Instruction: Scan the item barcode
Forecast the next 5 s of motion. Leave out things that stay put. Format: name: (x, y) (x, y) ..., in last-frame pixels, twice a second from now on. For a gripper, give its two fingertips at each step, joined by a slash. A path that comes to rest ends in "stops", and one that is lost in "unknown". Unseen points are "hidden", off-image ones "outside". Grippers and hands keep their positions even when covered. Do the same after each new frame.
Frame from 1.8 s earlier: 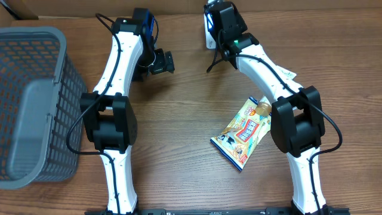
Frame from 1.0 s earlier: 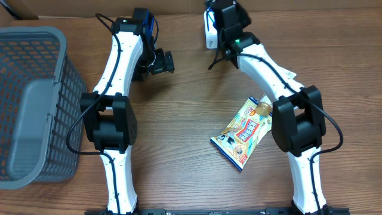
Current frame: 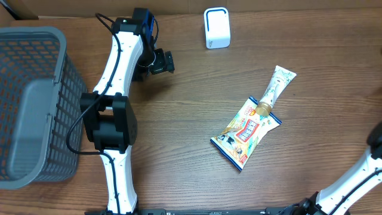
small white and orange packet: hidden (381, 82) (380, 96) (380, 96) hidden (380, 96) stops
white tube with gold cap: (275, 90) (275, 90) (275, 90) (275, 90) (275, 90) (275, 90) (275, 90) (278, 91) (267, 61) (252, 23) (227, 10)
robot's right gripper: outside outside outside outside (317, 31)/(325, 52) (258, 70)/(282, 81) (267, 90)/(286, 100) (273, 97)/(277, 100) (273, 74)/(276, 75) (248, 23)/(250, 24) (225, 10)/(227, 10)

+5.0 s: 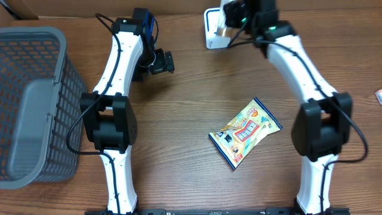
white tube with gold cap: (227, 10) (215, 25) (226, 24) (336, 32) (371, 56) (375, 70) (377, 81) (379, 93) (379, 96) (379, 96) hidden
robot's left gripper: (144, 80)/(170, 71) (144, 80)/(170, 71) (144, 80)/(170, 71) (144, 80)/(170, 71) (144, 80)/(170, 71) (144, 80)/(170, 71) (144, 80)/(170, 71) (144, 80)/(170, 71) (144, 80)/(170, 71) (145, 77)/(170, 69) (171, 88)/(191, 78)
robot's right gripper: (225, 10)/(227, 10) (216, 37)/(218, 36) (228, 30)/(230, 30) (346, 37)/(348, 38) (380, 54)/(381, 56) (374, 77)/(375, 79) outside outside (312, 31)/(326, 51) (321, 54)/(347, 68) (298, 90)/(324, 102)

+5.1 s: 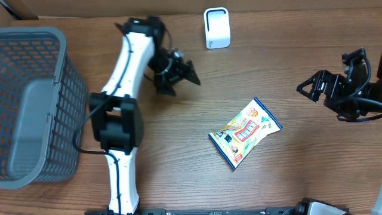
colorful snack bag with white back: (245, 133) (245, 133) (245, 133) (246, 133) (247, 133) (244, 134) (244, 134) (243, 134) (246, 133) (254, 128) (259, 122)
robot's left gripper: (178, 95)/(199, 85) (212, 124)/(234, 125) (197, 137)/(219, 136) (216, 135)/(232, 133) (222, 133)/(222, 133) (212, 102)/(212, 102) (192, 101)/(220, 98) (191, 99)/(219, 97) (203, 111)/(216, 111) (215, 119)/(242, 120) (233, 113)/(257, 115)
robot's right gripper: (298, 90)/(323, 102) (298, 89)/(323, 101) (298, 86)/(324, 98) (298, 85)/(323, 97) (293, 93)/(315, 104) (282, 103)/(299, 114) (259, 122)/(280, 138) (258, 121)/(277, 136) (261, 125)/(261, 125) (266, 112)/(266, 112) (260, 101)/(260, 101)

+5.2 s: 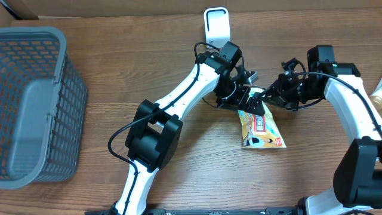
colorful snack bag with white back: (260, 119) (244, 100) (225, 78) (214, 64) hidden hidden (214, 96) (214, 96) (211, 96) (205, 99) (205, 99)
robot's left gripper: (239, 110)/(261, 113) (249, 107)/(250, 107) (231, 100)/(231, 100) (177, 63)/(177, 63) (178, 86)/(178, 86) (217, 107)/(220, 107) (191, 80)/(192, 80) (198, 93)/(198, 93) (184, 105)/(184, 105) (174, 88)/(174, 88) (182, 90)/(182, 90)
robot's right gripper: (258, 98)/(258, 98) (261, 95)/(261, 96) (272, 83)/(297, 95) (276, 83)/(303, 94) (277, 82)/(304, 93) (307, 69)/(331, 87) (280, 59)/(283, 60) (236, 77)/(236, 77) (230, 89)/(230, 89) (247, 90)/(247, 90) (223, 76)/(223, 76)

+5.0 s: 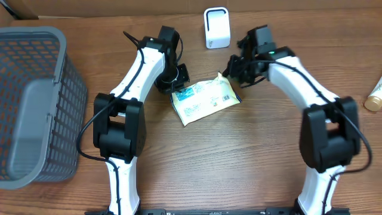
colorful snack bag with white back: (205, 99) (209, 101) (218, 93) (218, 94) (229, 89) (244, 86) (244, 86) (240, 87) (239, 92) (254, 97) (269, 103)
robot's left gripper: (182, 90)/(182, 90) (170, 95)/(171, 95) (182, 78)/(182, 78) (198, 93)/(198, 93) (175, 97)/(175, 97) (174, 89)/(189, 83) (176, 93)/(201, 84) (177, 93)/(201, 85) (185, 93)/(206, 87) stops
robot's right gripper: (223, 76)/(223, 76) (225, 90)/(225, 90) (241, 92)/(244, 93) (233, 86)/(234, 86) (251, 91)/(252, 91) (248, 72)/(275, 75) (254, 76)/(276, 78) (240, 86)/(249, 87) (246, 90)/(246, 90) (286, 90)/(286, 90) (285, 97)/(288, 97)

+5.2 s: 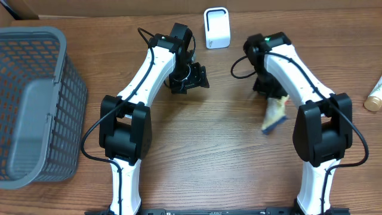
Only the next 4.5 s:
colorful snack bag with white back: (275, 105) (227, 98) (223, 96) (224, 97) (226, 98) (228, 100) (220, 98) (208, 93) hidden hidden
robot's left gripper: (187, 91)/(206, 86) (187, 92)/(206, 86) (192, 81)/(209, 76) (190, 81)/(210, 72) (208, 86)/(218, 79) (215, 89)/(226, 83) (219, 90)/(219, 90) (184, 69)/(184, 69) (138, 74)/(138, 74) (172, 97)/(172, 97)
robot's right gripper: (271, 98)/(276, 99) (235, 91)/(256, 93) (258, 65)/(287, 74) (259, 62)/(288, 70) (251, 81)/(261, 86) (231, 97)/(236, 100) (231, 93)/(244, 100) (258, 84)/(279, 91) (263, 83)/(284, 91) (263, 84)/(284, 92)

